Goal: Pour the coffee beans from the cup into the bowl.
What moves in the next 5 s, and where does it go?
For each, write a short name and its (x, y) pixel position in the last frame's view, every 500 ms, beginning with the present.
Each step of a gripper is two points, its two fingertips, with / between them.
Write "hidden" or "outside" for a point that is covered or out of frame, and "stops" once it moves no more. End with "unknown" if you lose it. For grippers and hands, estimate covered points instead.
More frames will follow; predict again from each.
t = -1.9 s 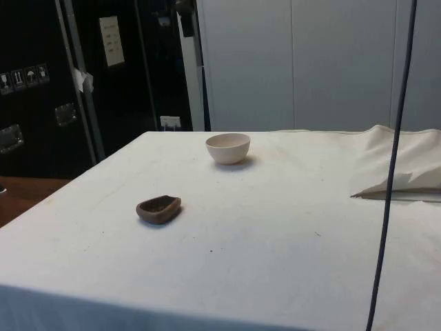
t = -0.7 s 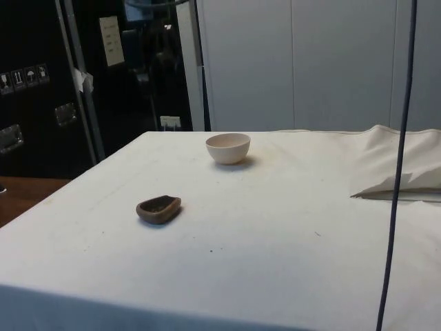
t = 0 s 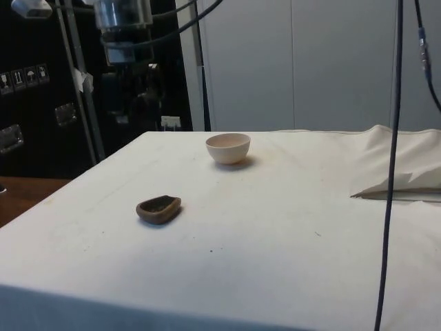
brown wooden cup: (158, 210) (158, 210) (158, 210) (158, 210) (158, 210) (158, 210) (158, 210) (157, 209) (152, 209) (147, 208) (143, 190)
robot gripper: (124, 139)/(152, 124) (123, 164)/(152, 149) (121, 185)/(150, 168) (121, 203)/(150, 184) (122, 217)/(150, 195) (125, 227)/(153, 205) (125, 230)/(153, 206) (127, 229)/(150, 209) (131, 225)/(145, 212) (134, 220)/(139, 216) (130, 203)/(135, 199)

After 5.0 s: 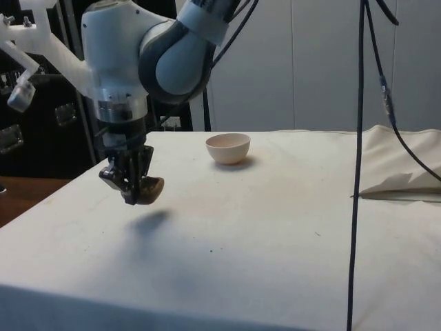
brown wooden cup: (143, 190) (142, 171) (147, 152) (152, 133) (158, 118) (166, 108) (176, 100) (181, 98) (194, 95) (199, 96) (202, 96)
robot gripper: (130, 203)/(135, 199) (129, 183)/(134, 180) (134, 164)/(139, 161) (139, 145)/(144, 142) (145, 129)/(150, 126) (153, 119)/(158, 116) (163, 109)/(167, 107) (169, 105)/(173, 103) (183, 102)/(187, 100) (188, 101)/(192, 99) (191, 99)/(195, 97)

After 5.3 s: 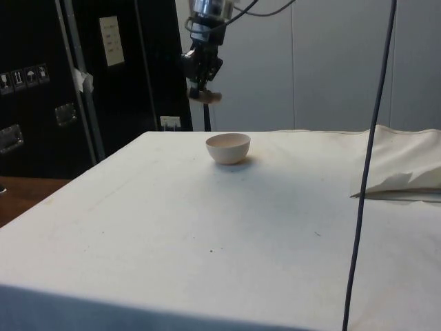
brown wooden cup: (204, 96) (208, 97) (212, 97) (216, 100) (218, 102) (219, 104) (216, 105) (214, 106) (216, 106) (218, 104) (220, 101)
robot gripper: (193, 98)/(197, 97) (197, 97)/(201, 96) (201, 97)/(205, 95) (205, 98)/(209, 96) (209, 98)/(212, 97) (209, 97)/(213, 97) (207, 96)/(211, 97) (205, 95)/(209, 97) (207, 94)/(210, 96) (209, 91)/(212, 93) (212, 87)/(215, 90)

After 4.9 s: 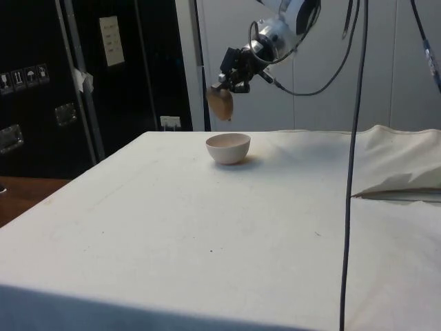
brown wooden cup: (220, 103) (219, 96) (219, 91) (219, 86) (220, 83) (220, 80) (215, 85) (212, 86) (208, 86) (205, 86) (203, 87)
robot gripper: (212, 89)/(215, 92) (212, 81)/(215, 83) (213, 75)/(215, 79) (214, 69)/(216, 72) (215, 64)/(217, 68) (216, 61)/(218, 65) (211, 65)/(213, 69) (207, 67)/(209, 70) (203, 68)/(205, 71) (199, 68)/(201, 72) (198, 69)/(200, 73)

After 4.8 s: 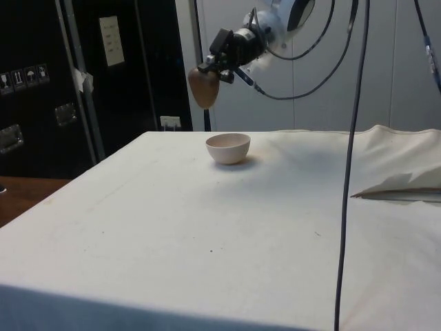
brown wooden cup: (204, 87) (203, 87) (202, 88) (201, 91) (201, 95) (198, 101) (194, 101) (185, 102) (189, 109) (201, 119) (204, 126)
robot gripper: (198, 69)/(201, 72) (198, 70)/(200, 73) (197, 72)/(199, 75) (197, 76)/(198, 79) (196, 81)/(198, 84) (194, 87)/(195, 90) (188, 88)/(190, 91) (180, 90)/(182, 93) (184, 101)/(185, 102) (198, 113)/(199, 114) (202, 122)/(203, 122)

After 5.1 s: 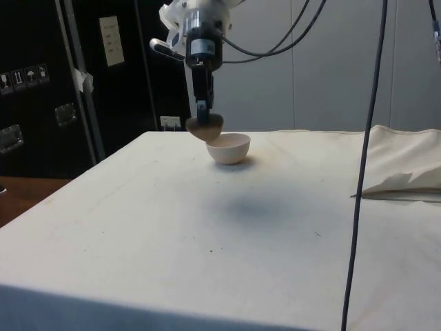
brown wooden cup: (205, 127) (203, 133) (202, 141) (202, 149) (201, 157) (198, 166) (195, 175) (195, 183) (195, 187) stops
robot gripper: (203, 123)/(203, 123) (202, 132)/(202, 131) (200, 141)/(201, 140) (199, 150)/(200, 149) (198, 159)/(199, 157) (194, 169)/(196, 167) (191, 180)/(193, 177) (190, 190)/(194, 185) (188, 193)/(196, 184) (179, 172)/(190, 165) (171, 152)/(184, 146)

